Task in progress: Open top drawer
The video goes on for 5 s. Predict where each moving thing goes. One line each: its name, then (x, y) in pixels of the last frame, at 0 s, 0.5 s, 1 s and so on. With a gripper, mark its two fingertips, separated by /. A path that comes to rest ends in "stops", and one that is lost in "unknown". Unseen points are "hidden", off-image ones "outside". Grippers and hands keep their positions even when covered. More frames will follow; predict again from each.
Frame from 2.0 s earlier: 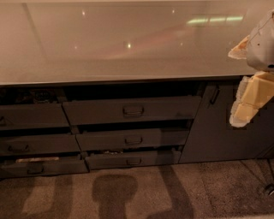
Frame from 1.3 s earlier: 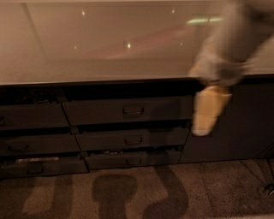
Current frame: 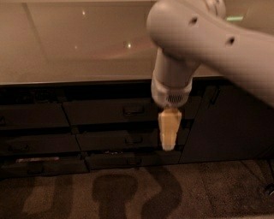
robot gripper: (162, 88)/(168, 149) (155, 112)/(167, 167) (156, 110)/(168, 165) (157, 111)/(172, 162) (158, 109)/(174, 158) (165, 93)/(183, 136) (171, 75)/(191, 115) (168, 77)/(188, 116) (163, 83)/(185, 121) (168, 85)/(187, 125) (172, 87)/(189, 129)

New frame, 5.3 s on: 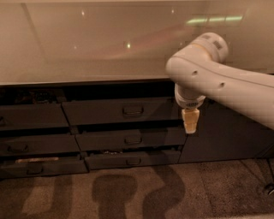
robot gripper: (176, 89)/(190, 132) (172, 89)/(188, 134) (168, 90)/(187, 135) (166, 91)/(187, 136) (171, 94)/(189, 136) (176, 97)/(191, 135) (179, 95)/(193, 132) (180, 94)/(194, 131) (182, 93)/(195, 130) (182, 93)/(193, 128) (182, 94)/(189, 122)

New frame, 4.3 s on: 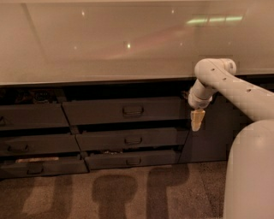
dark gray drawer with handle: (132, 107) (132, 107) (132, 107) (132, 107) (131, 107) (130, 108) (128, 109) (127, 110) stops
robot gripper: (182, 93)/(195, 130) (182, 94)/(190, 124) (182, 94)/(187, 119) (182, 94)/(185, 114) (181, 94)/(184, 112) (180, 94)/(183, 111) (178, 94)/(181, 109) (177, 95)/(180, 110) (177, 95)/(179, 110) (177, 95)/(180, 111) (178, 97)/(181, 112)

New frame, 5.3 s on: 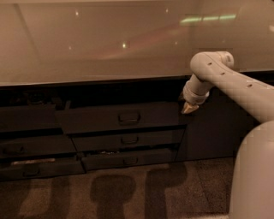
dark gray drawer with handle: (127, 112) (127, 113) (127, 114) (127, 116) (127, 118) (127, 118) (127, 118) stops
robot gripper: (179, 98)/(182, 113) (179, 100)/(182, 114) (180, 101)/(183, 115) (180, 105)/(185, 120) (181, 107)/(185, 123) (181, 108)/(185, 124) (181, 108)/(185, 124) (181, 109)/(186, 125) (181, 110)/(185, 126) stops

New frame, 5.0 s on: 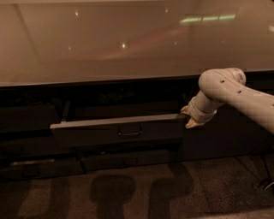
dark gray drawer with handle: (127, 120) (127, 121) (127, 121) (127, 122) (127, 123) (127, 124) (127, 124) (127, 124) (127, 125) (128, 128) (128, 130)
robot gripper: (181, 112)/(186, 127) (181, 113)/(187, 129) (181, 114)/(187, 129) (181, 115)/(187, 130) (181, 115)/(188, 132) (181, 117)/(188, 134) (182, 118)/(188, 134) (182, 118)/(188, 135) (182, 119)/(189, 136) (182, 120)/(196, 144) (180, 107)/(203, 147)

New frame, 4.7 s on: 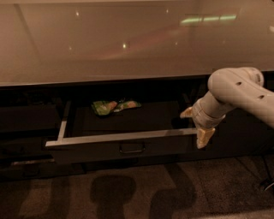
dark gray drawer with handle: (128, 129) (128, 130) (128, 130) (128, 130) (128, 130) (128, 130) (128, 130) (128, 130) (129, 133) (129, 137) (129, 139)
robot gripper: (181, 116)/(200, 147) (180, 102)/(204, 146) (180, 101)/(203, 143) (182, 109)/(197, 136) (188, 121)/(190, 124) (178, 123)/(181, 127) (171, 126)/(174, 129) (166, 129)/(170, 132) (165, 134)/(168, 137) (164, 139)/(167, 142) (163, 143)/(166, 146)

